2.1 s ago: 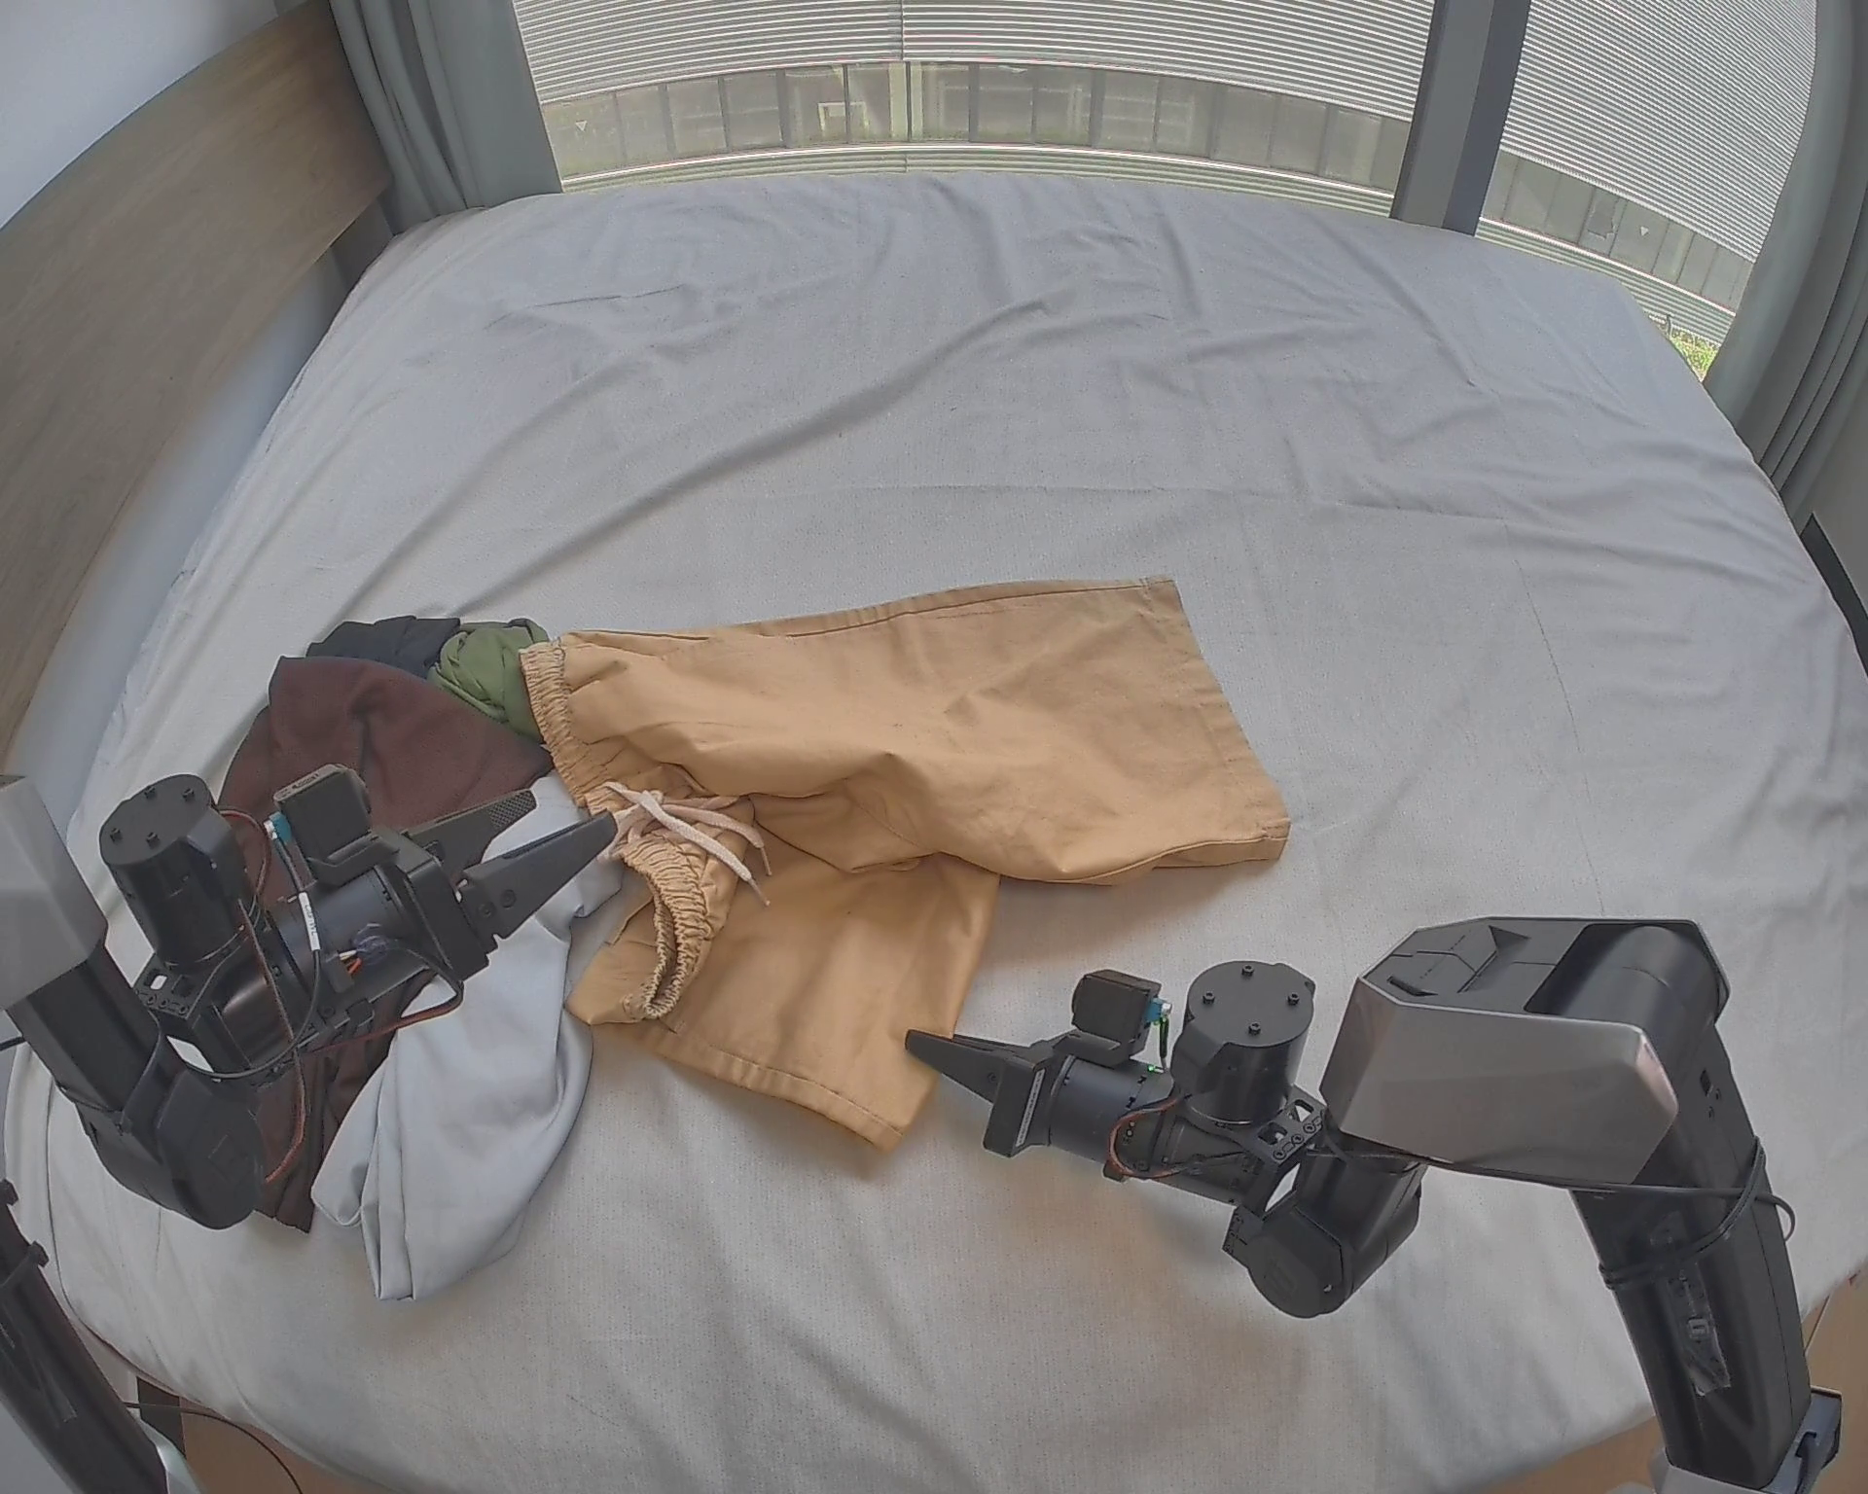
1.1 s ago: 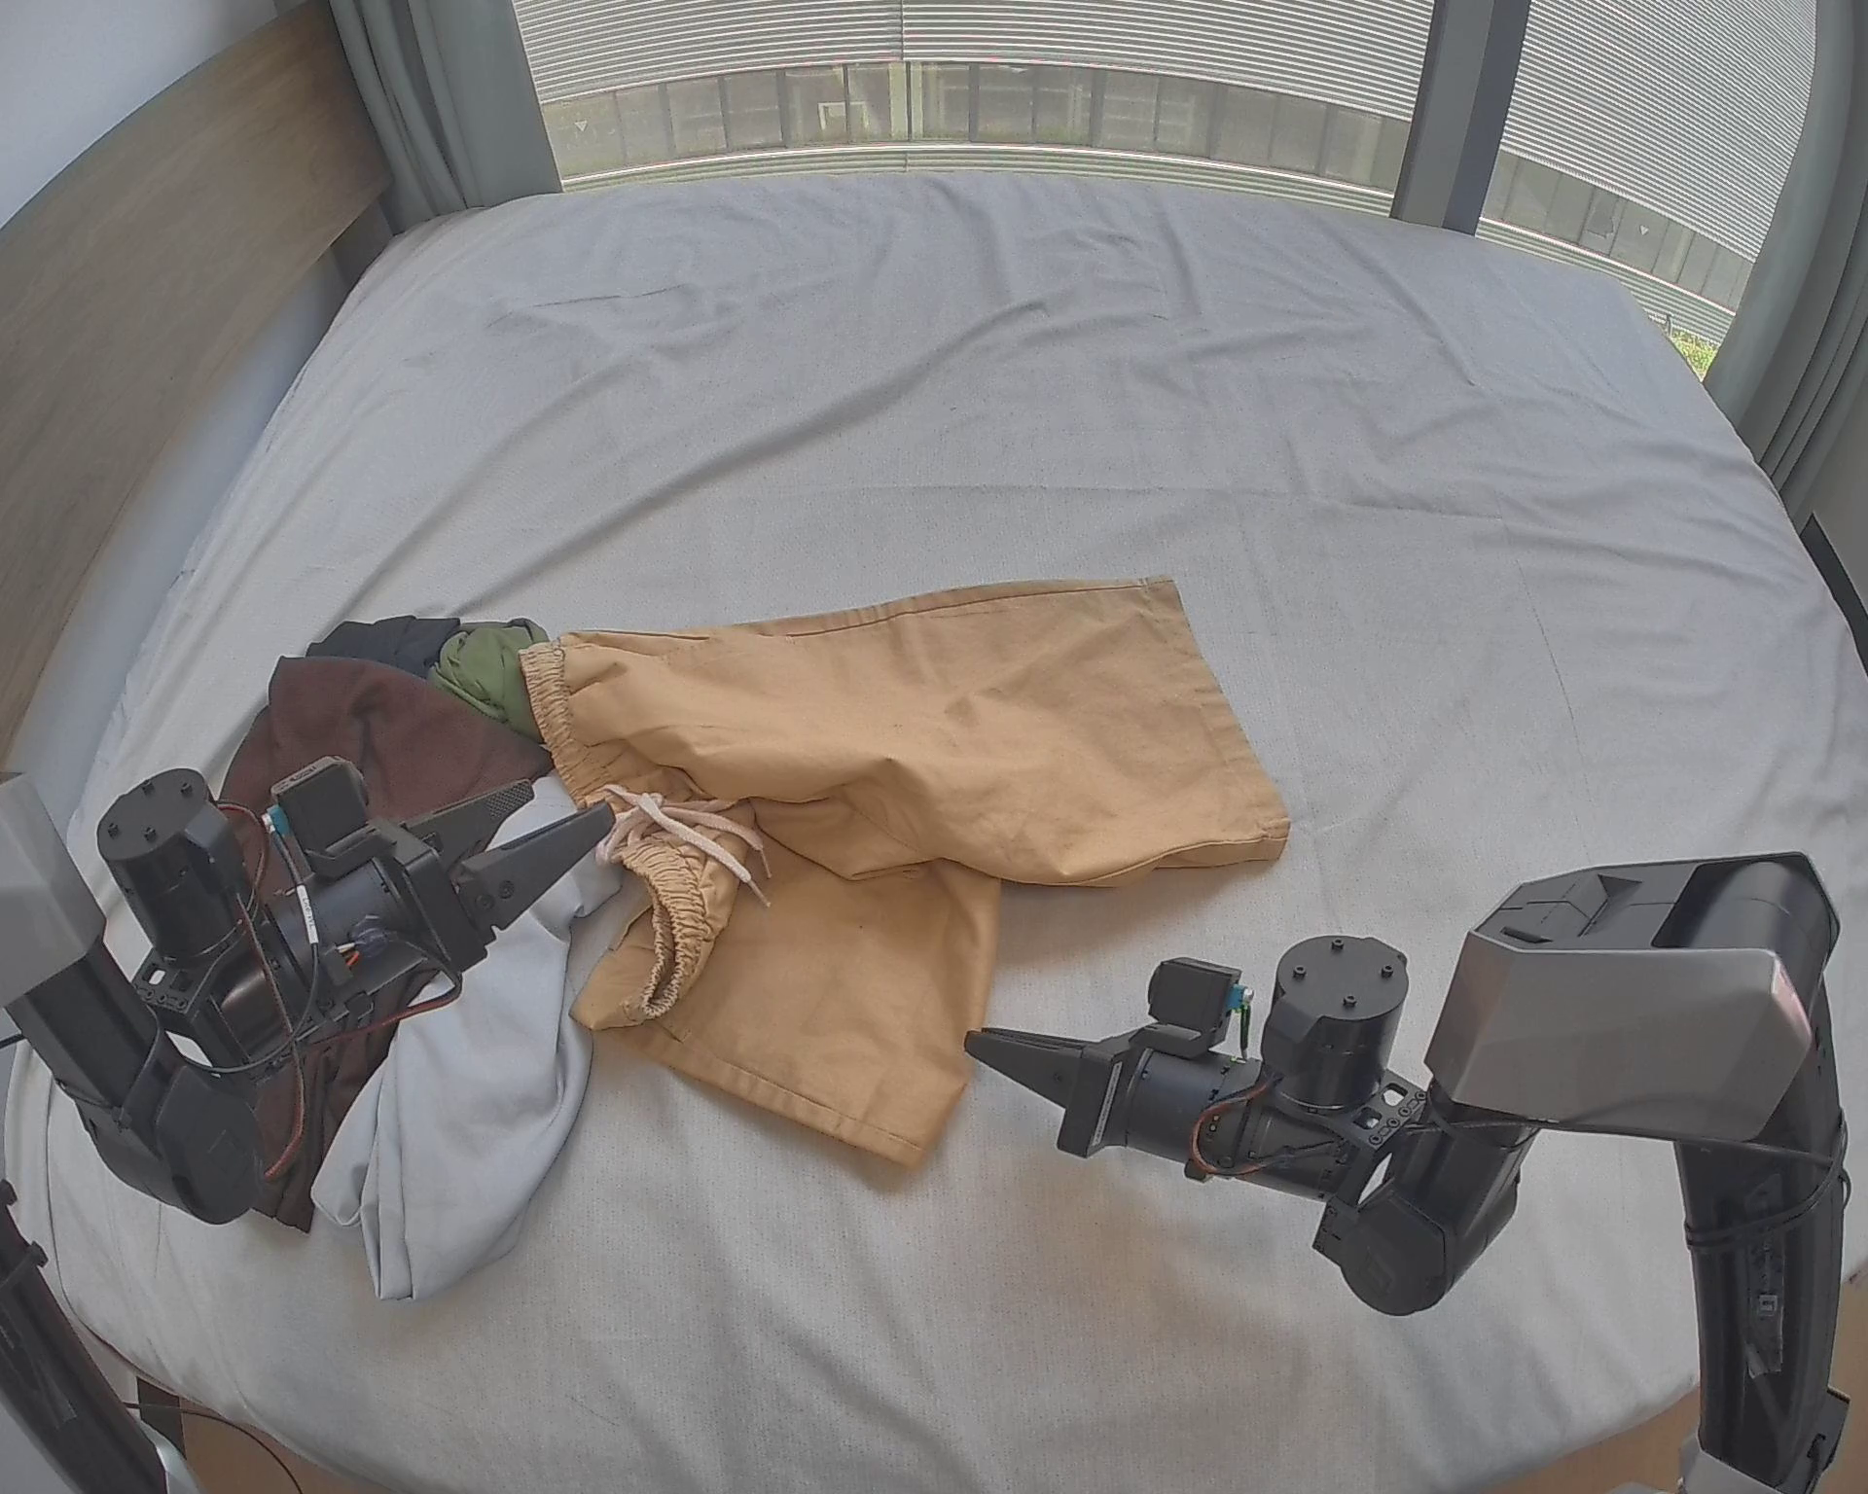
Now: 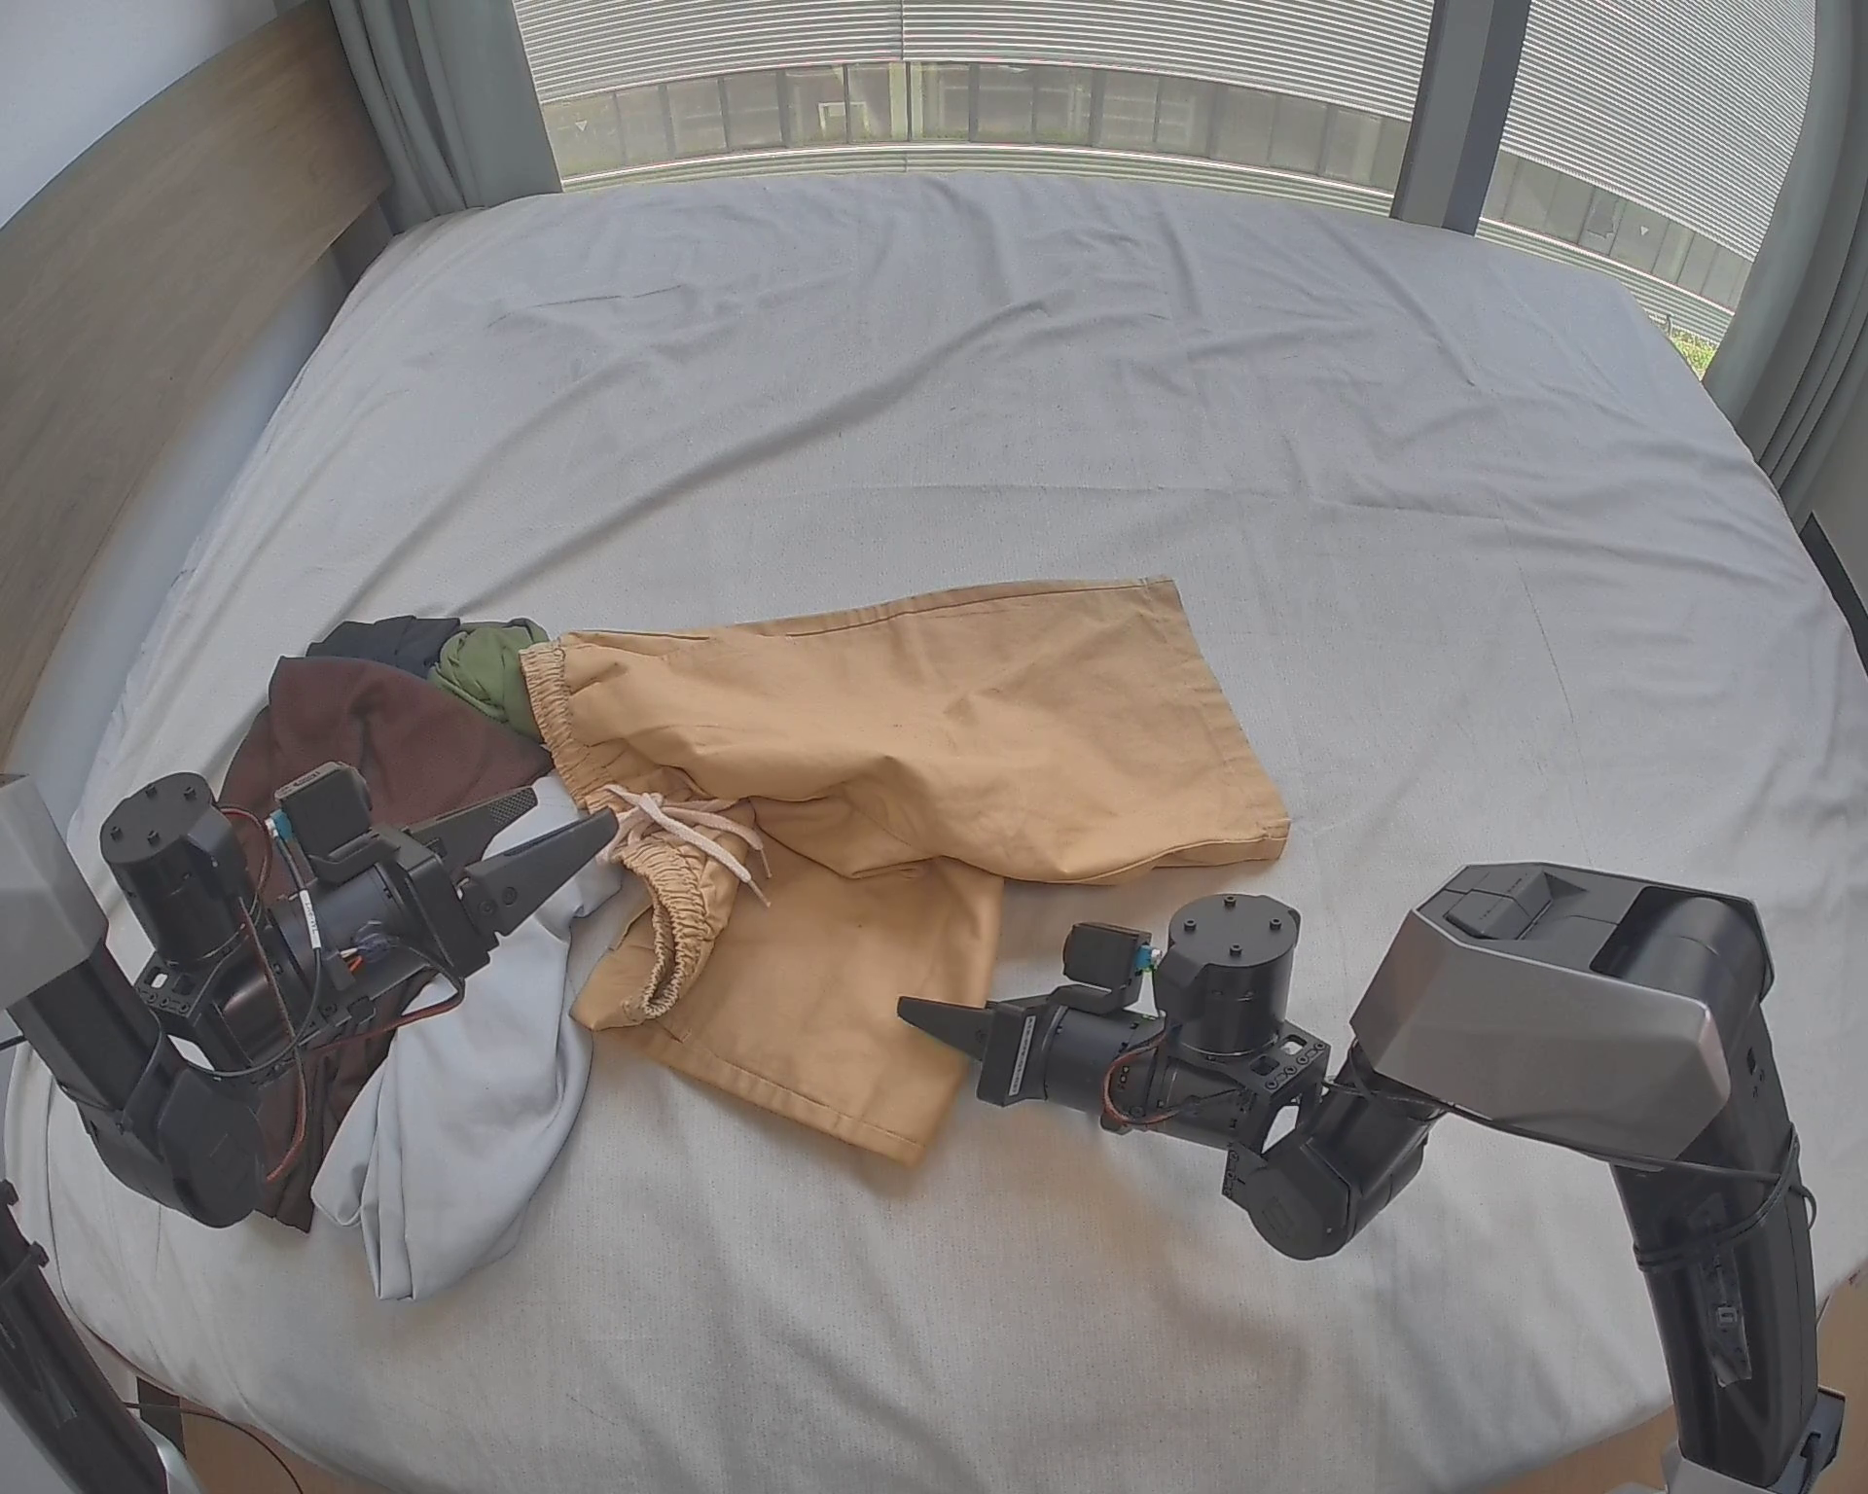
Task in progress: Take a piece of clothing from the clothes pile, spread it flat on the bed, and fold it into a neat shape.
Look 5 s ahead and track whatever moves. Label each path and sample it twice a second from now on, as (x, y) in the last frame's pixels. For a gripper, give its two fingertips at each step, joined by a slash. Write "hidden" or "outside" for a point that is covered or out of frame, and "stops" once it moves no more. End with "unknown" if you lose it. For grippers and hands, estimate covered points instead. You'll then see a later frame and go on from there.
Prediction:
robot's right gripper: (904, 995)/(923, 993) (911, 1006)/(915, 1006) (933, 1039)/(938, 1039) (951, 1040)/(955, 1040) (882, 931)/(886, 932) (799, 879)/(803, 880) (756, 882)/(759, 883) (702, 888)/(772, 900) (837, 914)/(926, 926) (881, 998)/(975, 979) (836, 1031)/(930, 995)

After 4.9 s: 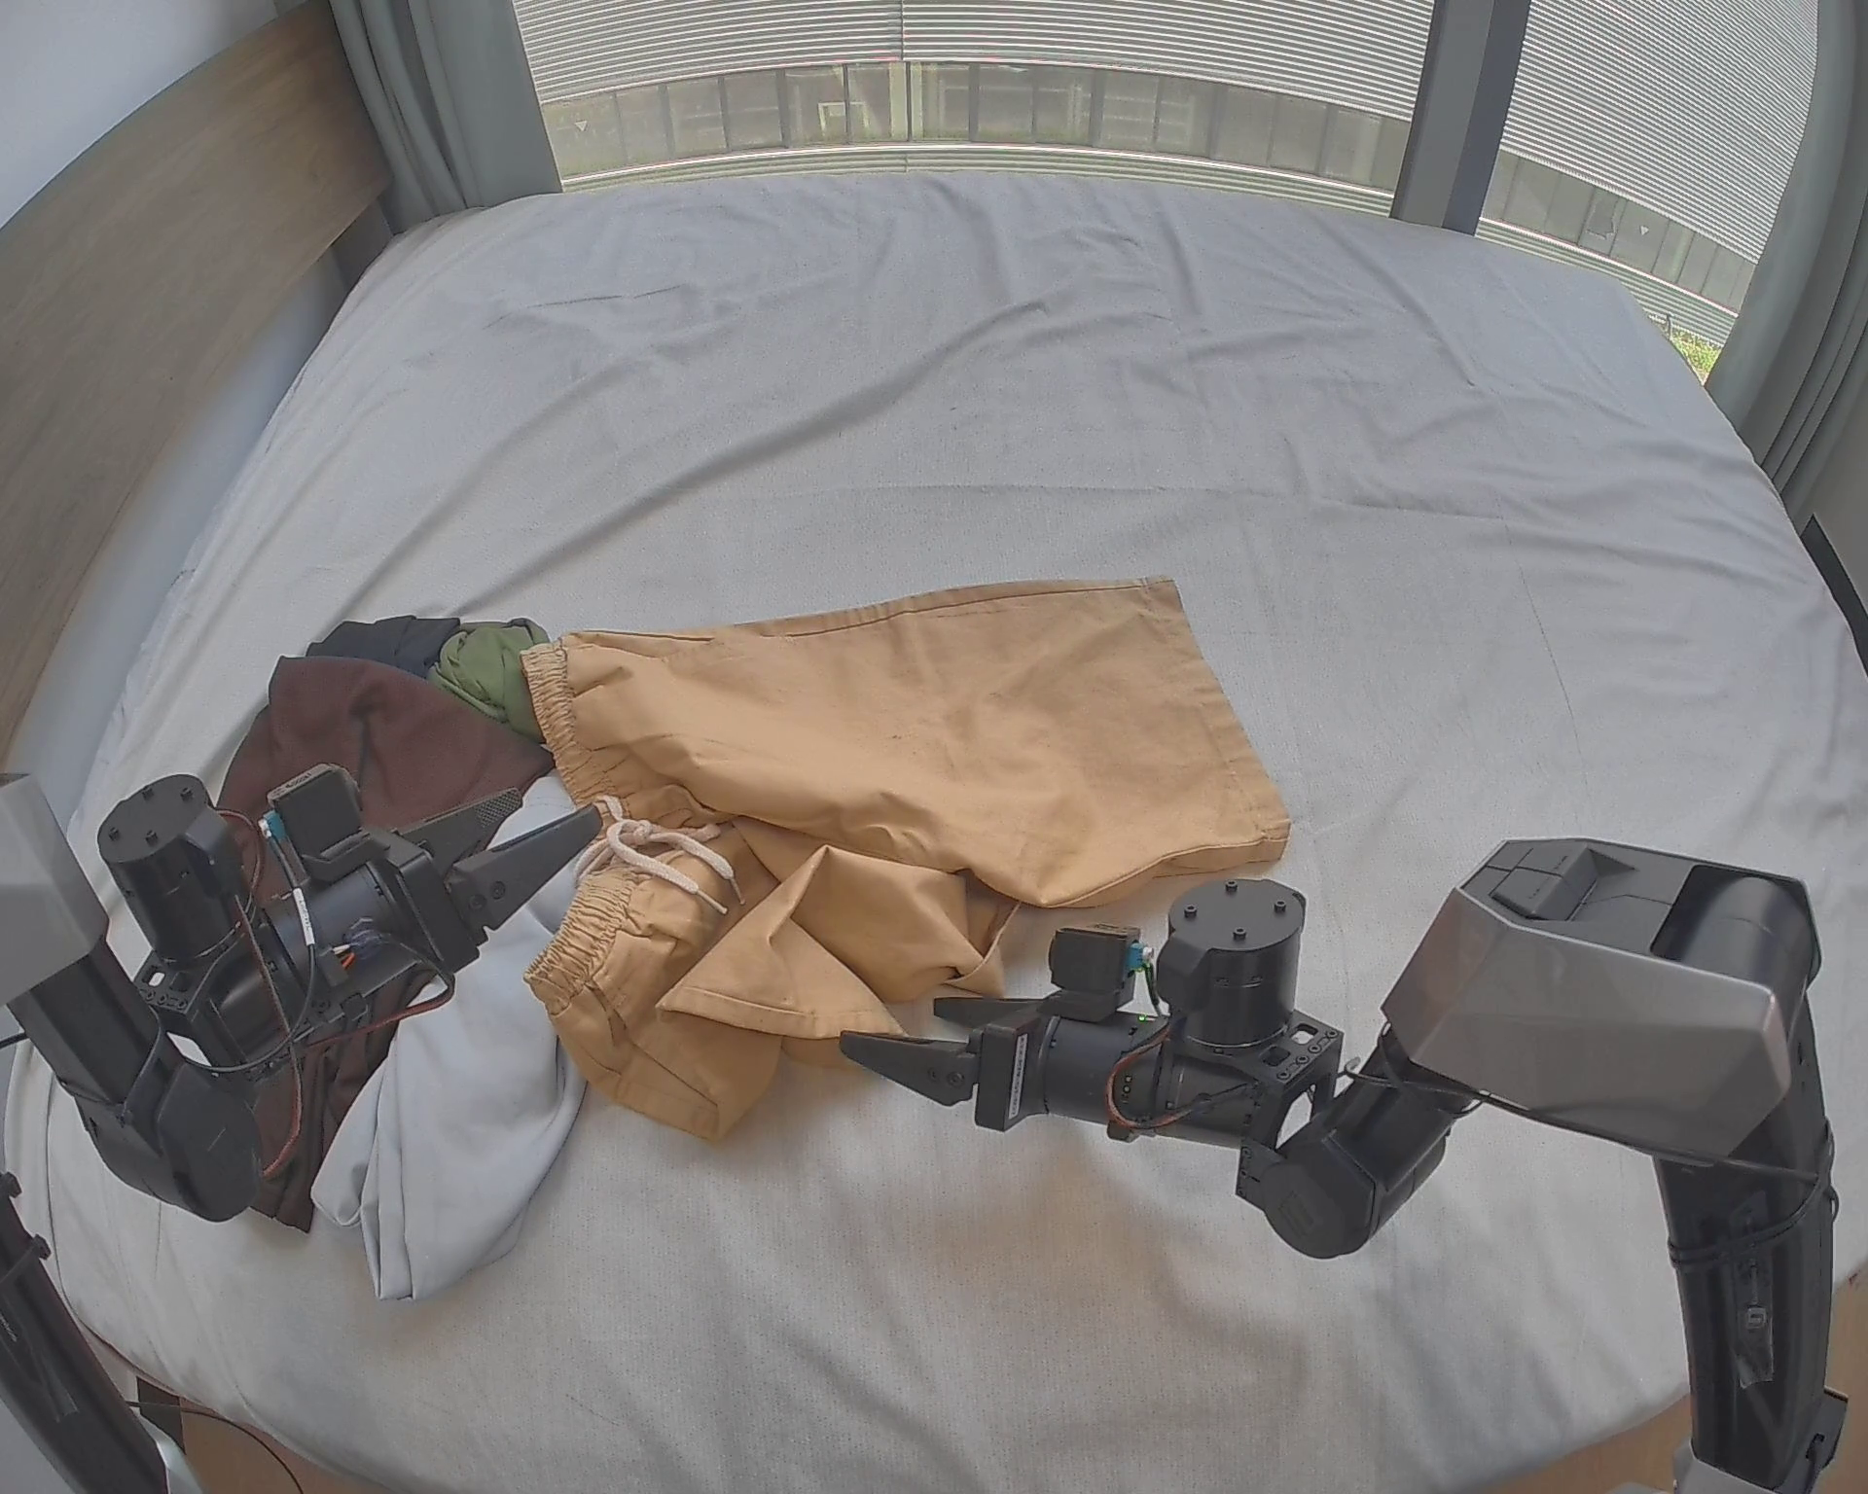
tan drawstring shorts: (873, 811) (873, 811) (873, 814) (882, 826) (893, 834) (903, 841) (912, 841) (909, 845) (894, 834) stops
robot's left gripper: (515, 796)/(590, 816) (514, 793)/(589, 814) (512, 791)/(587, 812) (514, 799)/(590, 820) (522, 812)/(598, 833) (532, 827)/(607, 848) (532, 829)/(608, 849) stops
robot's right gripper: (847, 1030)/(941, 997) (806, 1051)/(899, 1011) (859, 1038)/(865, 1036) (990, 1021)/(996, 1019) (1173, 958)/(1178, 956) (1265, 923)/(1271, 921) (1283, 886)/(1288, 883) (1245, 958)/(1251, 954) (1116, 1014)/(1123, 1009) (913, 1016)/(919, 1012) (836, 1078)/(891, 1042)

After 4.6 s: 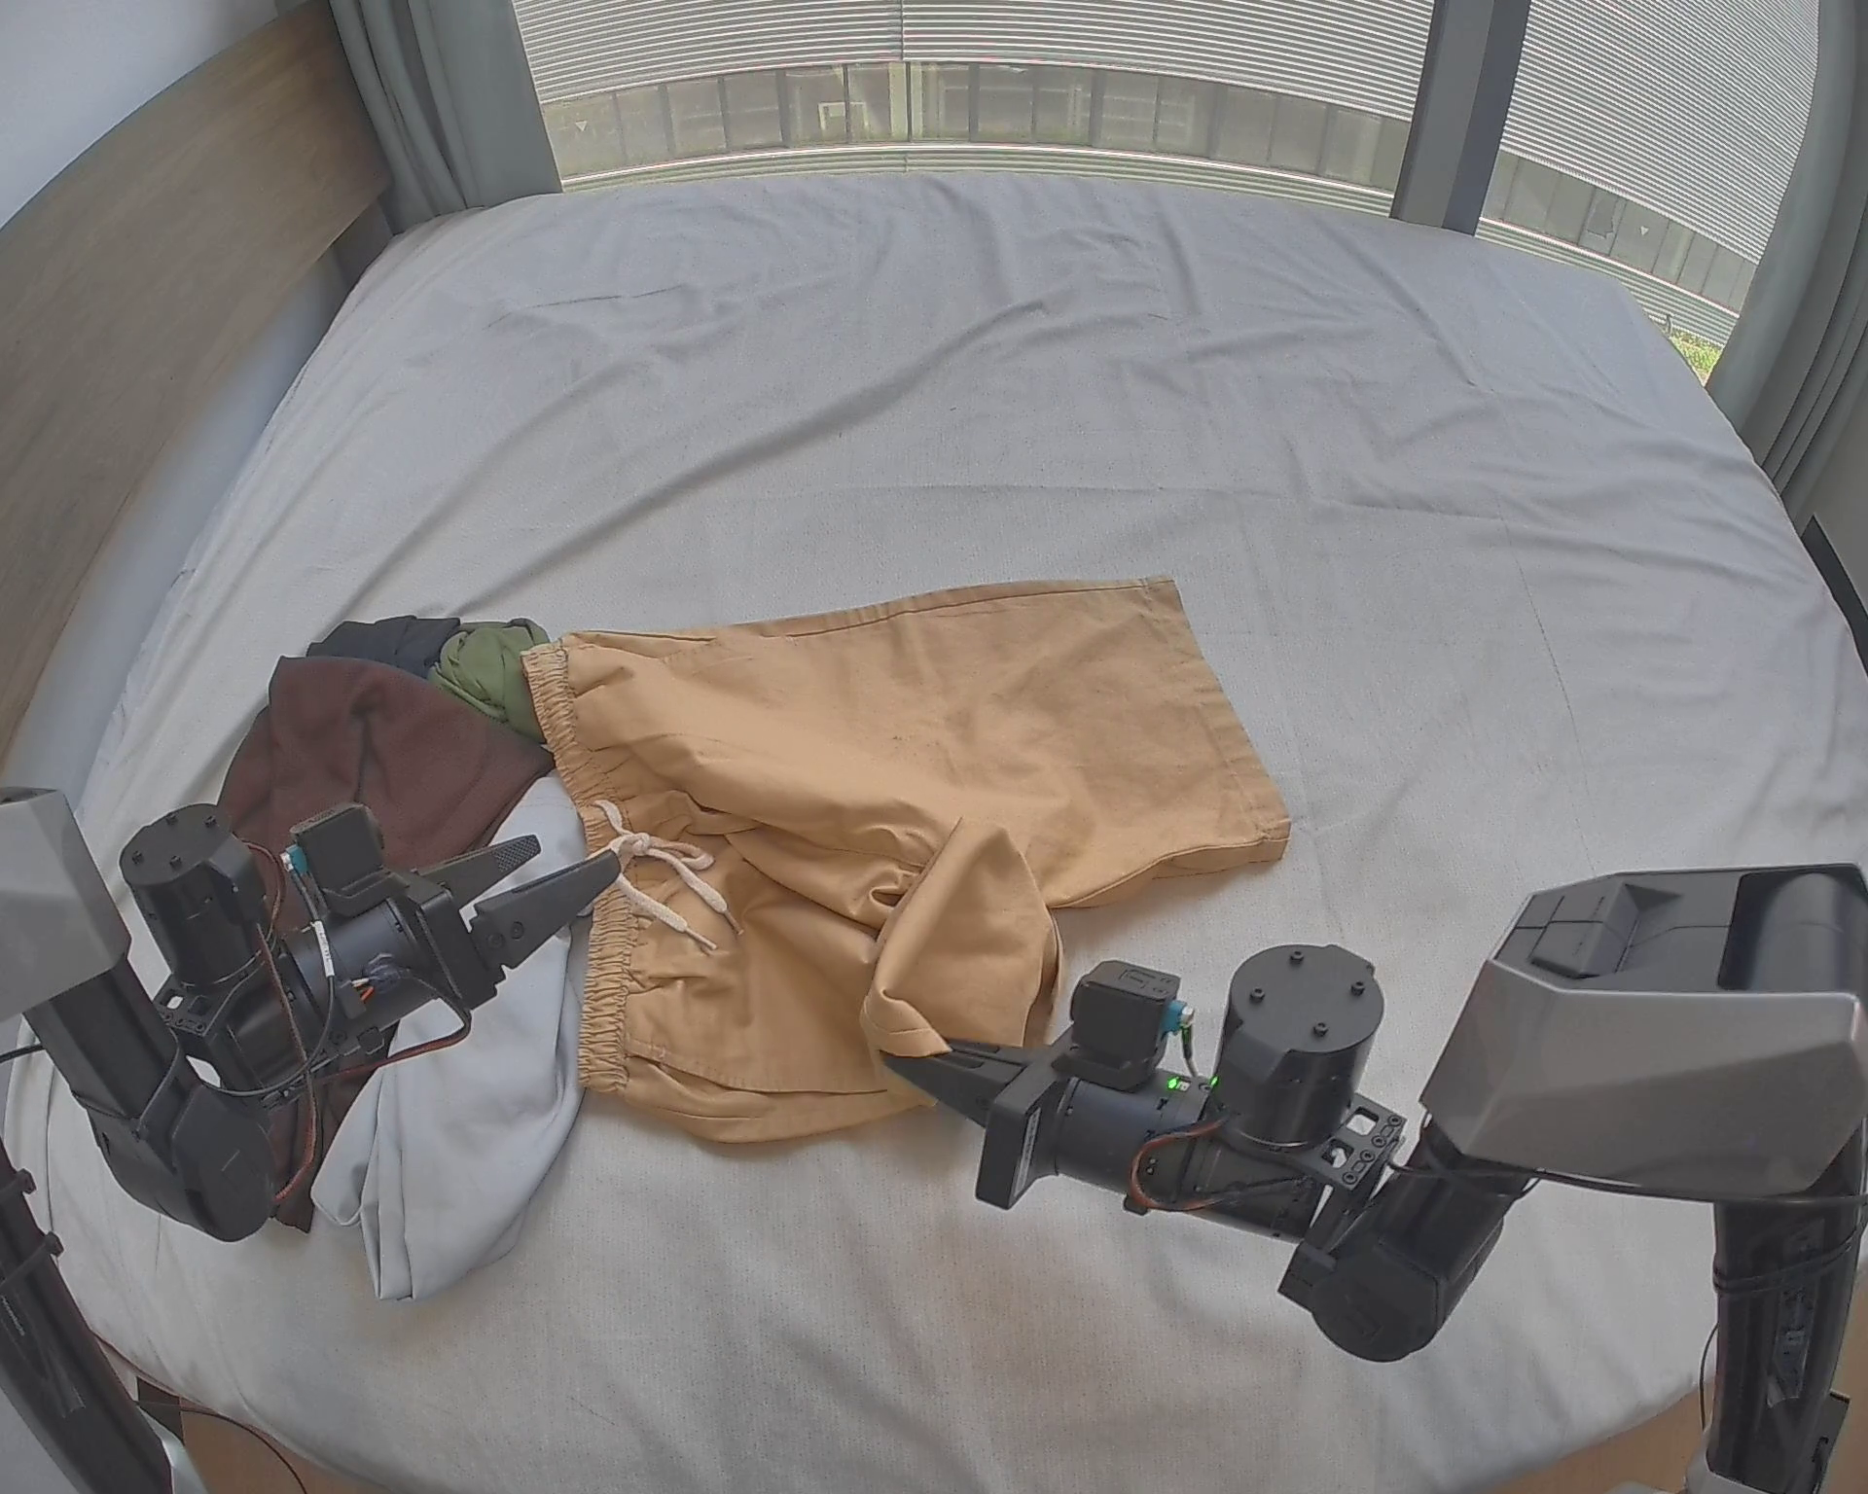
robot's right gripper: (885, 1038)/(892, 1034) (820, 1097)/(911, 1038) (960, 1129)/(1068, 1066) (1054, 1084)/(1160, 1020) (1008, 1066)/(1110, 988) (971, 1110)/(1074, 1026) (966, 1146)/(1065, 1062) (975, 1139)/(1074, 1057) (1011, 1099)/(1049, 1069) (1028, 1067)/(1034, 1062) (1176, 1026)/(1181, 1023)

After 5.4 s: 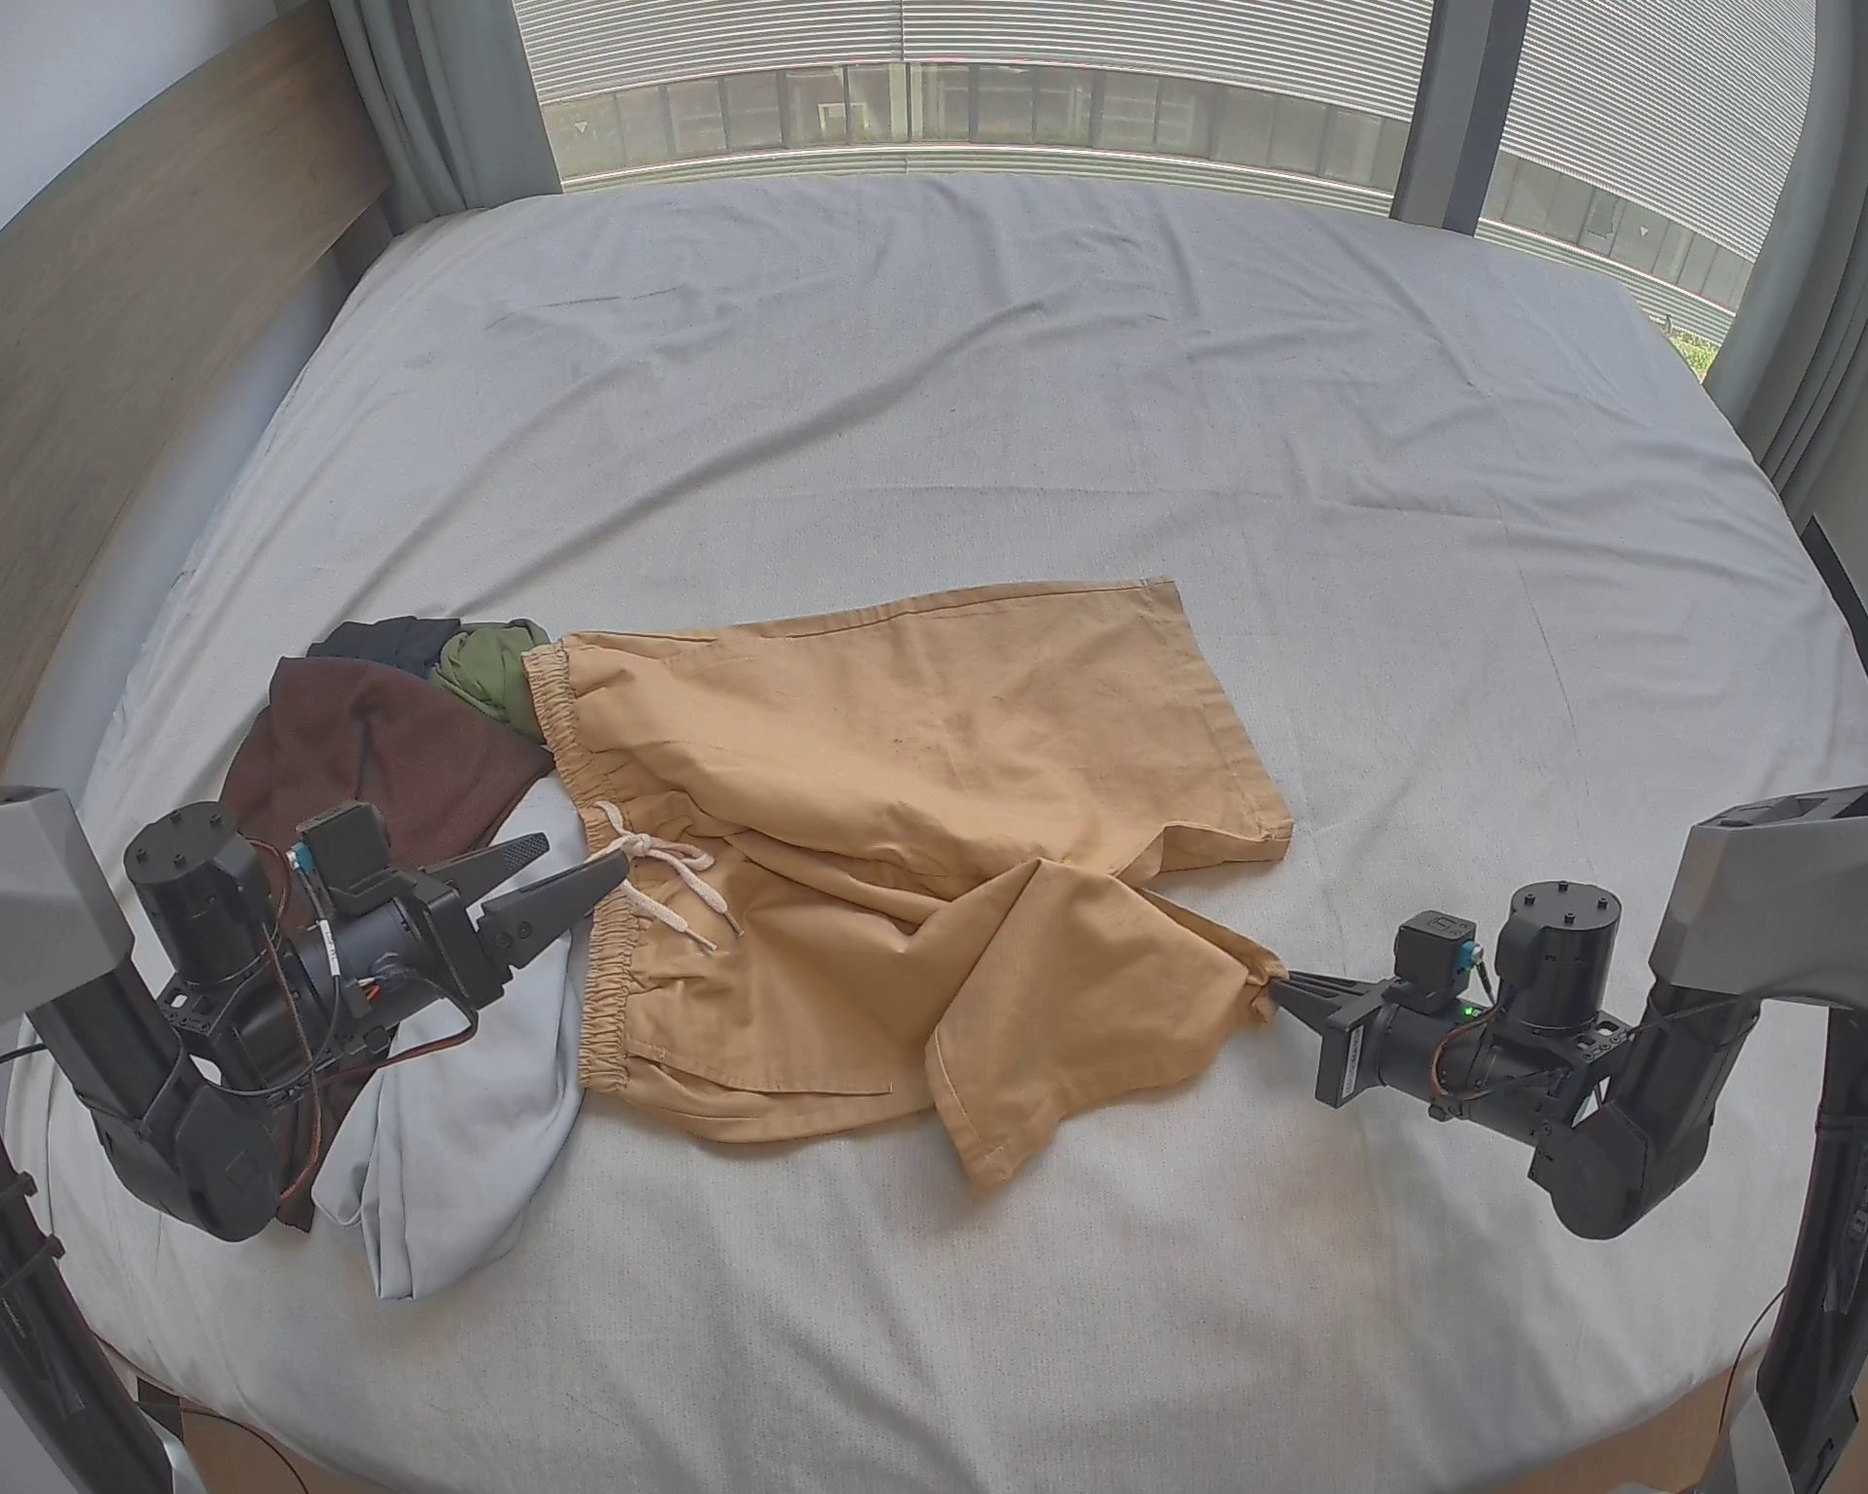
robot's right gripper: (1274, 977)/(1280, 974) (1298, 892)/(1304, 890) (1305, 869)/(1318, 864) (1273, 904)/(1375, 869) (1176, 1041)/(1273, 1031) (1061, 1115)/(1161, 1106) (1017, 1102)/(1113, 1106) (985, 1127)/(1080, 1134) (1005, 1079)/(1098, 1094) (1046, 1062)/(1145, 1082) (1150, 1060)/(1253, 1066)

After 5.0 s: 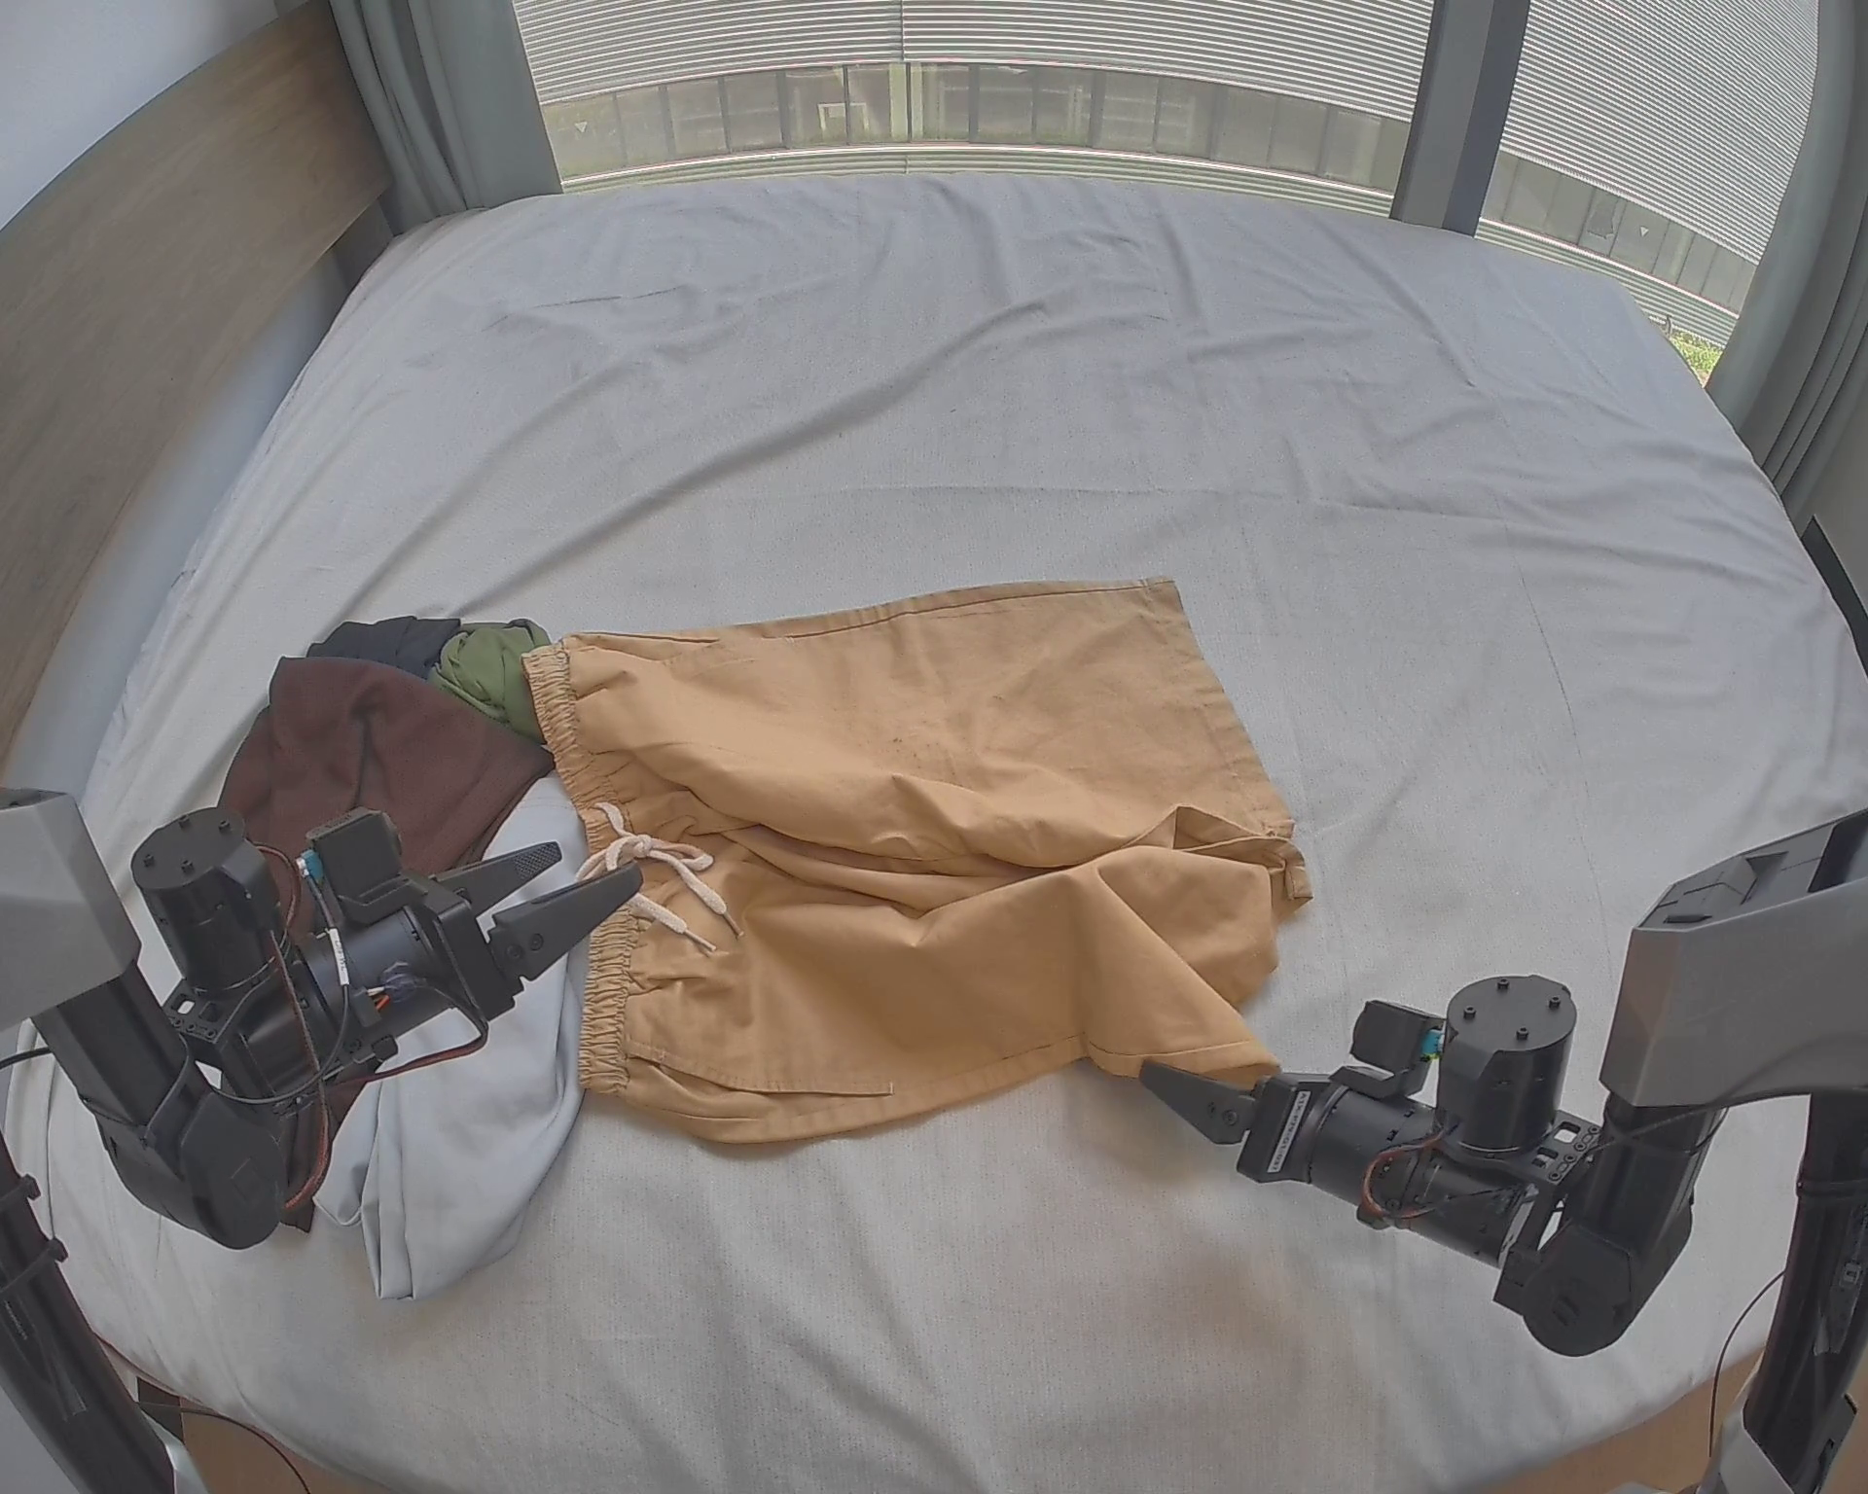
robot's left gripper: (555, 848)/(632, 873) (555, 849)/(632, 874) (558, 856)/(636, 881) (558, 882)/(635, 904) (558, 883)/(634, 904) (560, 909)/(636, 927) (556, 967)/(629, 976) (558, 986)/(631, 993) (565, 1020)/(637, 1022) (592, 1067)/(663, 1066) (612, 1064)/(683, 1059)
robot's right gripper: (1150, 1060)/(1253, 1066) (1199, 1042)/(1299, 1054) (1227, 1087)/(1335, 1074) (1230, 1065)/(1338, 1025) (1270, 1024)/(1276, 1022) (1333, 992)/(1339, 989) (1351, 972)/(1357, 970) (1362, 962)/(1467, 937) (1318, 869)/(1423, 837) (1263, 826)/(1367, 801) (1259, 838)/(1362, 813)

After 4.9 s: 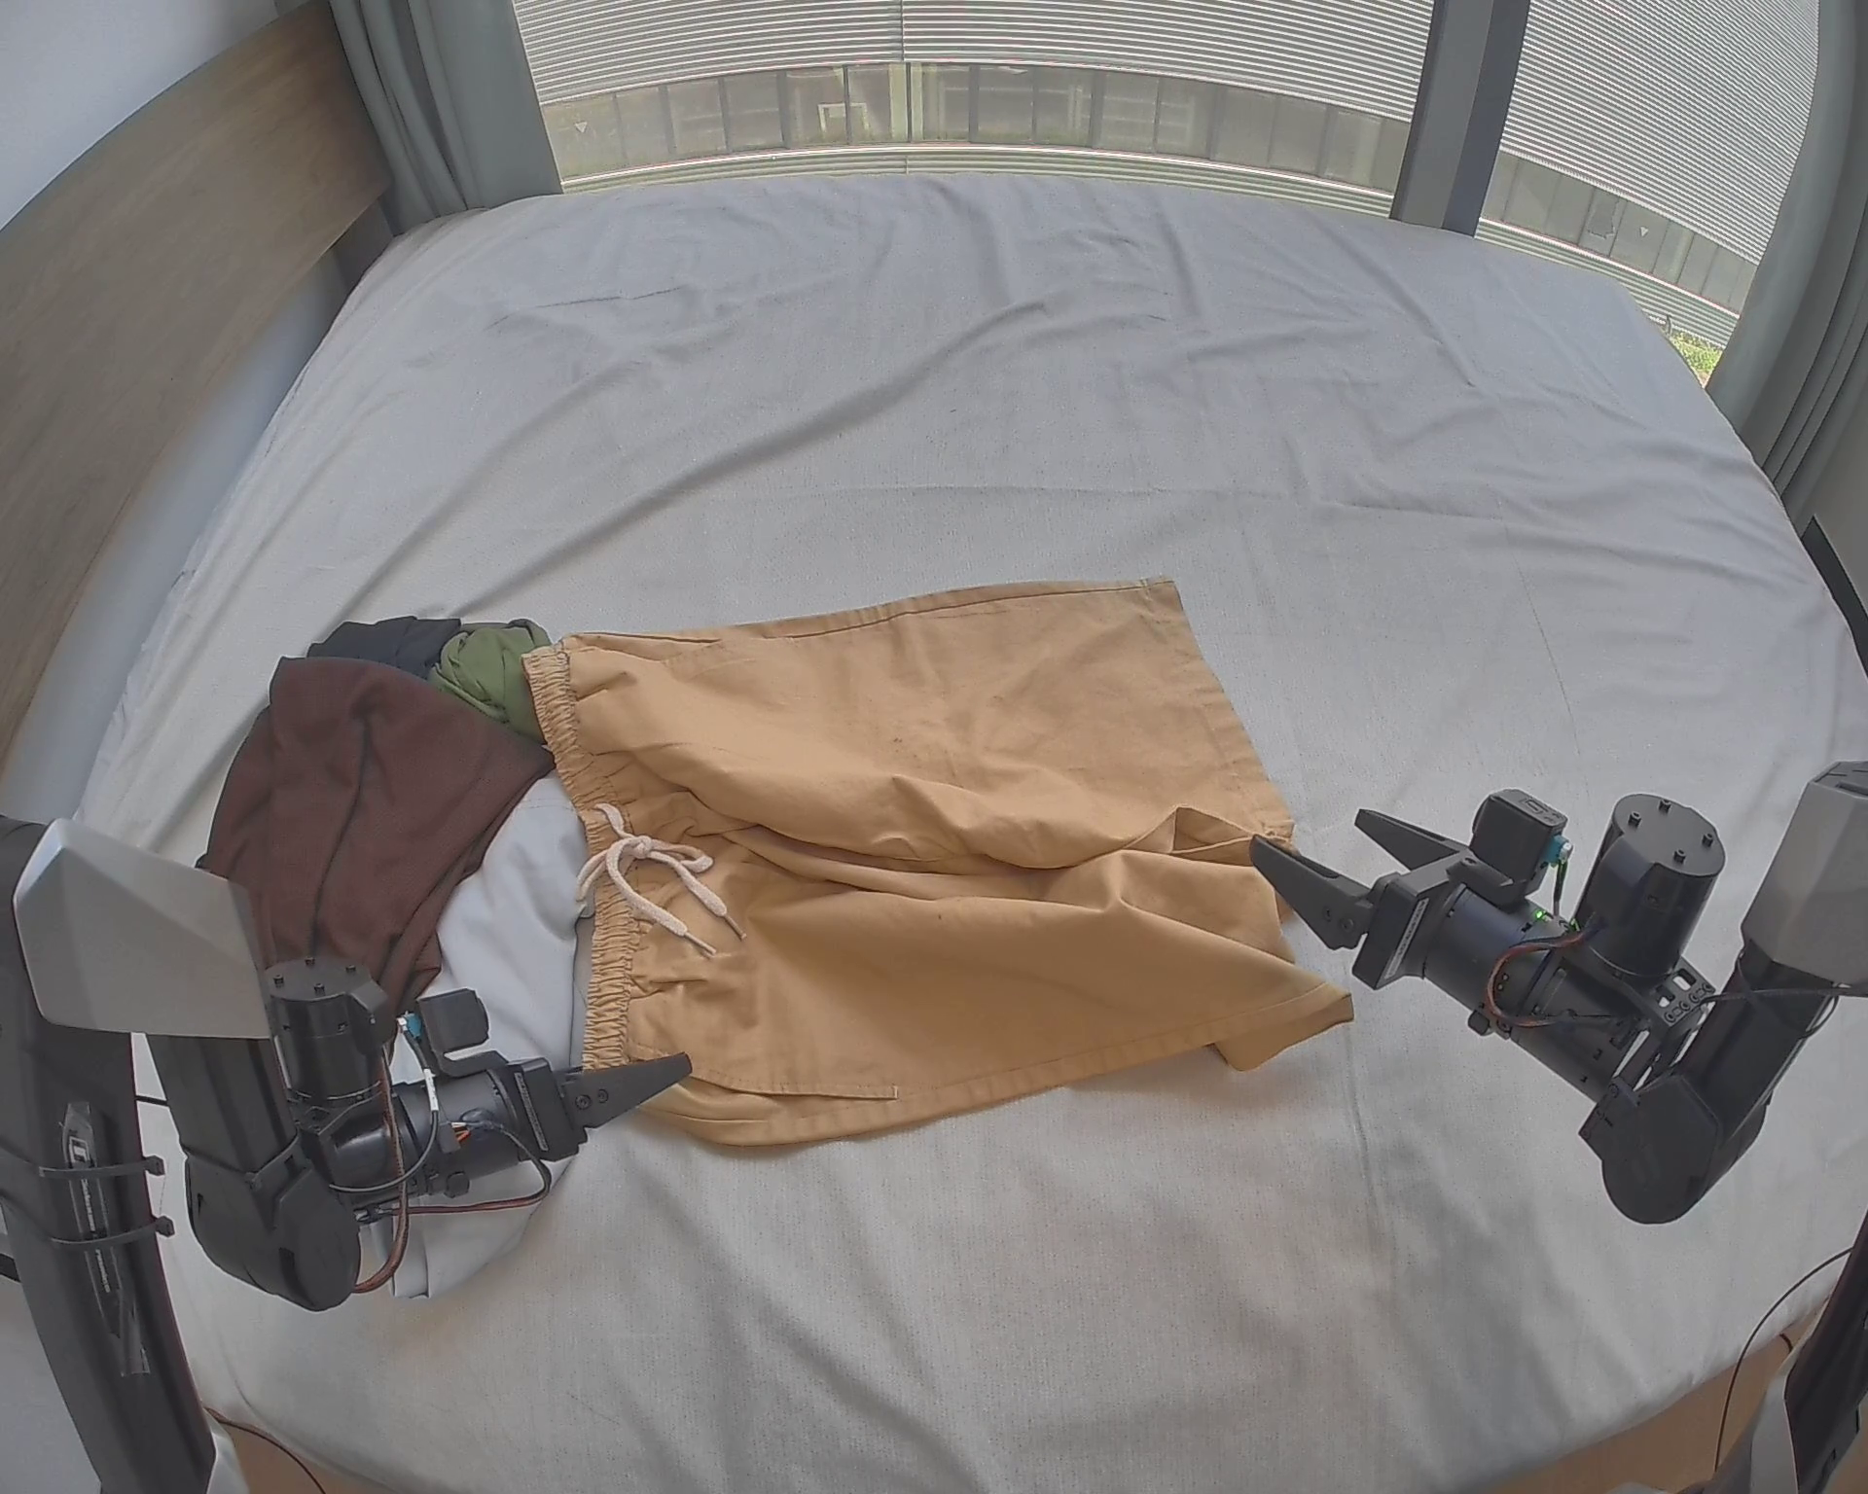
tan drawstring shorts: (928, 852) (925, 856) (910, 881) (896, 926) stops
robot's left gripper: (612, 1068)/(683, 1064) (640, 1062)/(647, 1061) (580, 1088)/(585, 1087) (499, 1108)/(503, 1107) (502, 1125)/(516, 1124) (481, 1129)/(534, 1126) (483, 1130)/(536, 1128) (485, 1131)/(538, 1129) stops
robot's right gripper: (1261, 834)/(1365, 811) (1257, 851)/(1361, 827) (1262, 880)/(1366, 854) (1263, 919)/(1361, 908) (1262, 946)/(1355, 949) (1230, 1000)/(1311, 1017) (1165, 980)/(1246, 996) (1199, 909)/(1268, 940) (1265, 873)/(1330, 914) (1273, 863)/(1337, 904) (1288, 884)/(1292, 885)

